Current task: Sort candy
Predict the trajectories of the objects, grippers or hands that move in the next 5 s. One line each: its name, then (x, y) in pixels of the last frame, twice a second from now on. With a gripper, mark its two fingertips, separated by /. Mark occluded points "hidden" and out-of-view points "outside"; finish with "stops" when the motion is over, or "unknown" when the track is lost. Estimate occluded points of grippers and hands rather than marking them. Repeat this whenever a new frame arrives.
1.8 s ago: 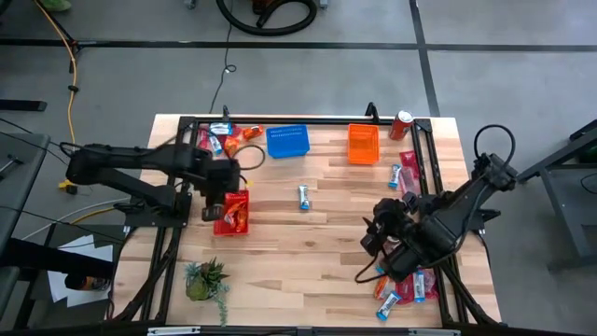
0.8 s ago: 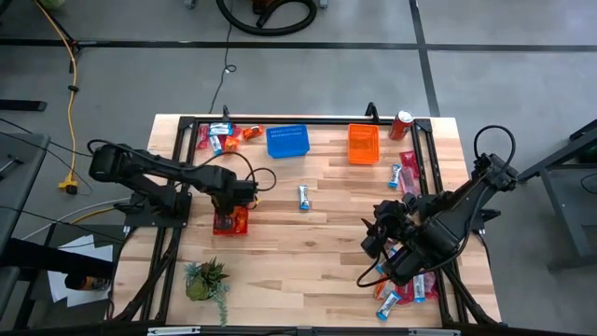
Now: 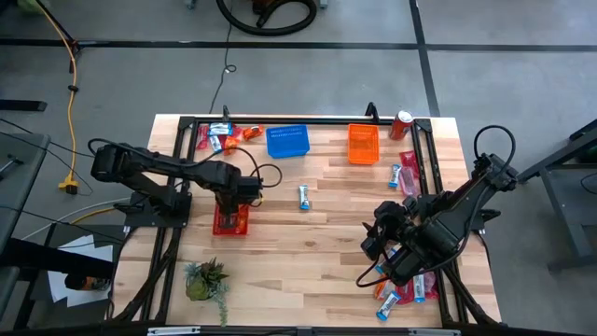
orange candy packet: (230, 145) (230, 145) hidden hidden hidden (230, 145) (230, 145) (230, 146) (231, 164) (232, 186) (233, 200)
robot's left gripper: (231, 206)/(231, 210) (227, 194)/(227, 206) (254, 163)/(258, 174) (274, 154)/(276, 164) (280, 143)/(283, 150) (242, 136)/(253, 139) (226, 139)/(237, 143) (225, 144)/(235, 148) (232, 140)/(232, 141) (235, 167)/(235, 167) (226, 215)/(226, 215)
robot's right gripper: (364, 223)/(376, 212) (364, 224)/(376, 213) (361, 220)/(373, 210) (342, 197)/(355, 193) (336, 172)/(346, 164) (317, 169)/(324, 163) (317, 139)/(325, 132) (319, 138)/(327, 131) (320, 138)/(328, 130) (334, 129)/(340, 120) (338, 132)/(344, 121)

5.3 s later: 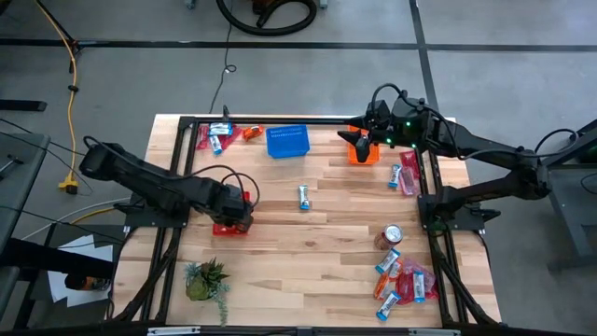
orange candy packet: (382, 287) (382, 287) (382, 287) (382, 287) (382, 287) (382, 287) (382, 287) (382, 287) hidden hidden (306, 163)
robot's left gripper: (231, 221)/(231, 221) (226, 220)/(228, 220) (223, 205)/(232, 209) (258, 137)/(265, 144) (251, 118)/(258, 124) (248, 114)/(255, 120) (248, 113)/(255, 120) (248, 113)/(255, 120) (248, 113)/(255, 120) (248, 111)/(256, 119) (264, 124)/(267, 133)
robot's right gripper: (338, 133)/(344, 122) (338, 133)/(344, 123) (336, 128)/(343, 118) (335, 116)/(341, 106) (344, 131)/(350, 123) (357, 213)/(361, 209) (386, 300)/(399, 297) (375, 290)/(389, 290) (382, 293)/(387, 292) (351, 252)/(352, 252) (299, 156)/(299, 156)

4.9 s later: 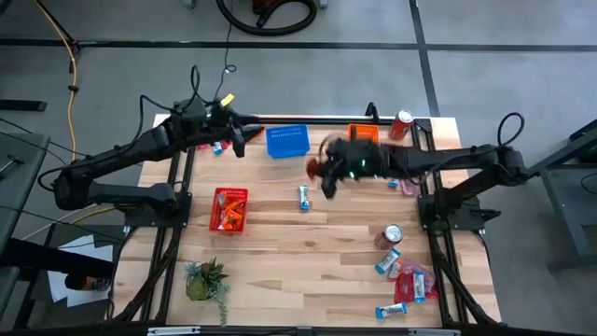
orange candy packet: (312, 169) (294, 155) (291, 158) (283, 155) (265, 157) (248, 159) (233, 181) (232, 199) stops
robot's left gripper: (259, 120)/(264, 128) (288, 138)/(289, 149) (281, 145)/(280, 157) (289, 144)/(288, 157) (296, 151)/(296, 156) (269, 141)/(269, 141) (237, 179)/(237, 179) (233, 198)/(233, 198) (232, 197)/(239, 200) (230, 144)/(241, 149) (242, 119)/(252, 125)
robot's right gripper: (306, 168)/(306, 167) (287, 158)/(287, 157) (288, 158)/(288, 157) (286, 155)/(286, 154) (286, 157)/(287, 155) (313, 137)/(319, 122) (336, 136)/(344, 123) (336, 137)/(344, 124) (342, 141)/(349, 128) (357, 142)/(367, 132) (352, 139)/(362, 130)

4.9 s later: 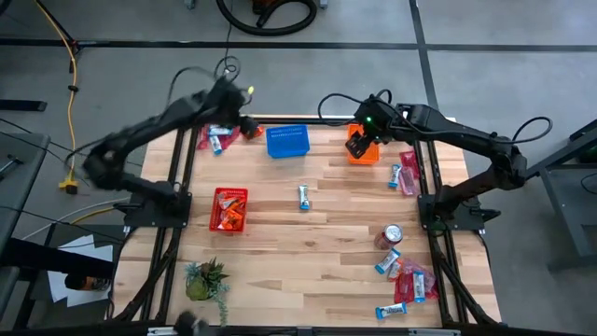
orange candy packet: (253, 133) (252, 133) (251, 133) (249, 130) (237, 170) (237, 200) (240, 199) (239, 200) (237, 202) stops
robot's left gripper: (241, 119)/(252, 125) (247, 127)/(256, 133) (250, 130)/(252, 132) (253, 119)/(253, 119) (220, 171)/(220, 171) (230, 204)/(230, 204) (233, 211)/(233, 211) (229, 207)/(234, 208) (234, 169)/(242, 172) (228, 123)/(239, 126) (211, 153)/(222, 152)

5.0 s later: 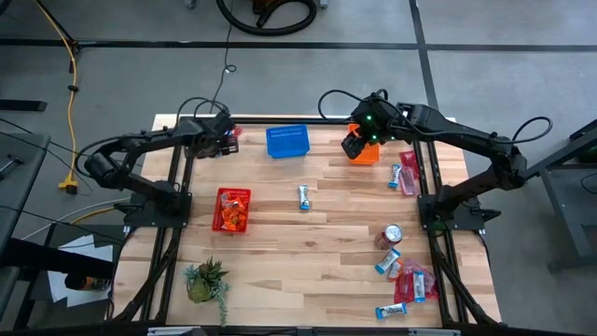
blue and white candy bar: hidden (215, 144) hidden hidden (237, 133) (271, 140) (284, 133) (290, 133) (291, 138) (289, 143) (289, 143)
robot's left gripper: (211, 153)/(222, 152) (210, 151)/(220, 147) (217, 152)/(219, 151) (225, 134)/(225, 134) (239, 143)/(239, 144) (275, 146)/(275, 147) (290, 124)/(290, 124) (285, 140)/(285, 140) (286, 143)/(288, 146) (278, 126)/(287, 132) (242, 111)/(254, 117)
robot's right gripper: (345, 140)/(355, 132) (345, 140)/(355, 132) (345, 140)/(355, 132) (345, 141)/(355, 132) (345, 141)/(354, 132) (308, 145)/(311, 133) (309, 134)/(312, 122) (320, 129)/(323, 117) (320, 131)/(323, 119) stops

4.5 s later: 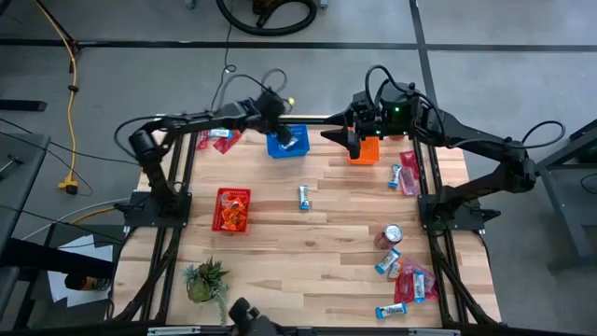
blue and white candy bar: (219, 133) hidden hidden hidden hidden hidden hidden hidden hidden (252, 165) (252, 165)
pink candy packet: (228, 141) (228, 141) (228, 141) (228, 141) (229, 141) hidden (257, 171) stops
robot's left gripper: (278, 126)/(287, 132) (242, 111)/(254, 117) (221, 138)/(233, 142) (222, 136)/(223, 136) (220, 135)/(220, 135) (235, 148)/(235, 148) (252, 168)/(252, 168) (229, 128)/(229, 128) (229, 128)/(229, 128) (223, 123)/(223, 123) (230, 132)/(230, 132)

